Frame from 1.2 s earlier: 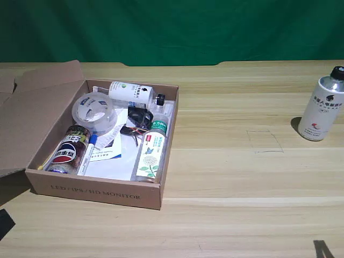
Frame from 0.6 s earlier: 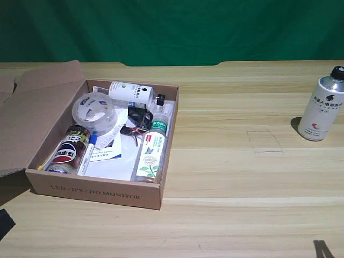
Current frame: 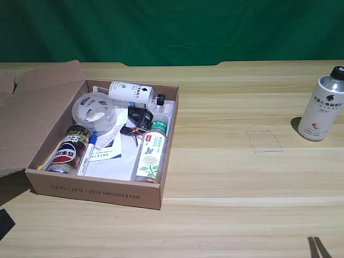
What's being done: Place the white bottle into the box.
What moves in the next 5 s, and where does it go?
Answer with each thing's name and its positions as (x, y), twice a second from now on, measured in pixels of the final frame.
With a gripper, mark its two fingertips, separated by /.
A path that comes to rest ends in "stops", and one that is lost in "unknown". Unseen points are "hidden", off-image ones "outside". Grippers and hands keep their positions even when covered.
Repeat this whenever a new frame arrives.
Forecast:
white bottle with black cap: (324, 106) (324, 106) (324, 106) (324, 106) (324, 106) (324, 106) (324, 105) (329, 104) (334, 101) (326, 98) (315, 101)
gripper: outside outside (336, 97)/outside (316, 92)/outside (322, 98)/outside (314, 104)/outside (311, 110)/(341, 113) (307, 117)/(335, 120) (318, 119)/(341, 121) (315, 94)/(323, 94) (286, 55)/(289, 55)

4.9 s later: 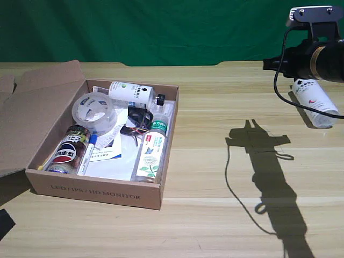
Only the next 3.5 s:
gripper: (282, 61)/(286, 61) (301, 59)/(313, 64) (309, 33)/(324, 42) (304, 39)/(318, 44) (314, 43)/(333, 46) (313, 87)/(332, 92) (320, 88)/(341, 90) outside

